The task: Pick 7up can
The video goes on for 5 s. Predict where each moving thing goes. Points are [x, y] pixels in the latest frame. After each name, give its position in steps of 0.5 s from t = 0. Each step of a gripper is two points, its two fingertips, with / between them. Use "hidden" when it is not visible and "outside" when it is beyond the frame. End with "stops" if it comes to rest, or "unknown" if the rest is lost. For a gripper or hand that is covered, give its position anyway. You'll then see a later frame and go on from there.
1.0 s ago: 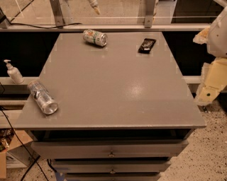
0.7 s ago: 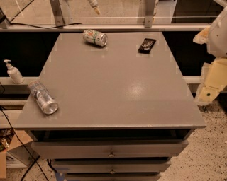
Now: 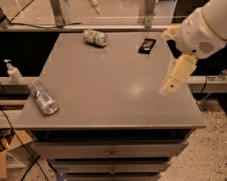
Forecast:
robot gripper: [162, 93]/[162, 36] [144, 83]/[146, 33] [138, 80]/[144, 32] [119, 68]/[133, 26] [111, 61]/[129, 25] [106, 55]/[126, 26] [102, 52]/[122, 25] [98, 49]/[118, 24] [92, 46]/[113, 25] [87, 47]/[108, 28] [84, 47]/[105, 31]

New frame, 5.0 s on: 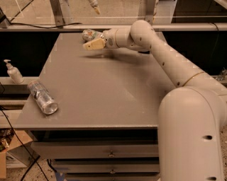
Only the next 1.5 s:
white and green 7up can: [94, 38] [90, 39] [90, 35] [90, 32]
robot gripper: [84, 47]/[105, 31] [87, 43]/[97, 34] [89, 39]/[96, 31] [90, 36]/[97, 27]

